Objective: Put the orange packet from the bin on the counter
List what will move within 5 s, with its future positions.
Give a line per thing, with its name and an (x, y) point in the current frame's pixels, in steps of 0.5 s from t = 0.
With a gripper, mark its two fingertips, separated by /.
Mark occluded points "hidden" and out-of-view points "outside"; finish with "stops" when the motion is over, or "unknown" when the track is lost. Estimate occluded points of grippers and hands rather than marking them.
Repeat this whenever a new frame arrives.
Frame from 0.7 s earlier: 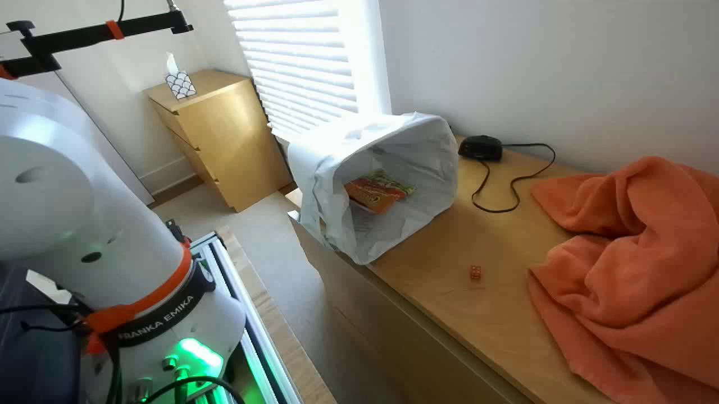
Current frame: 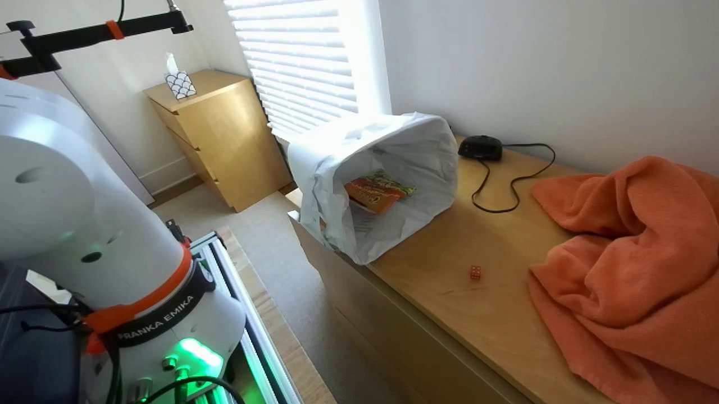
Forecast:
gripper: outside (283, 32)/(241, 18) (329, 66)/(287, 43) (338, 111)/(294, 74) (388, 196)/(335, 149) (393, 199)/(339, 153) (398, 218)/(357, 165) (425, 242)/(391, 188) (442, 230)/(414, 183) (442, 226)/(414, 180) (424, 205)/(401, 166)

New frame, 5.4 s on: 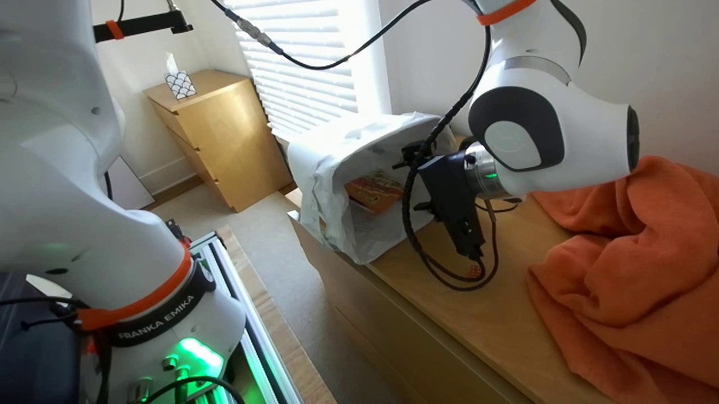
orange snack packet: (379, 192) (379, 192) (378, 191) (376, 190) (377, 191) (385, 204) (394, 209) (441, 234) (493, 245) (510, 239) (510, 239)
gripper: (414, 206)/(394, 169) (408, 204)/(391, 167) (393, 194)/(384, 173) (388, 188)/(388, 187) (395, 194)/(395, 193) (414, 205)/(413, 204) (417, 205)/(417, 204) (472, 239)/(472, 239) (526, 243)/(526, 242) (539, 247)/(531, 232) (558, 244)/(530, 199)

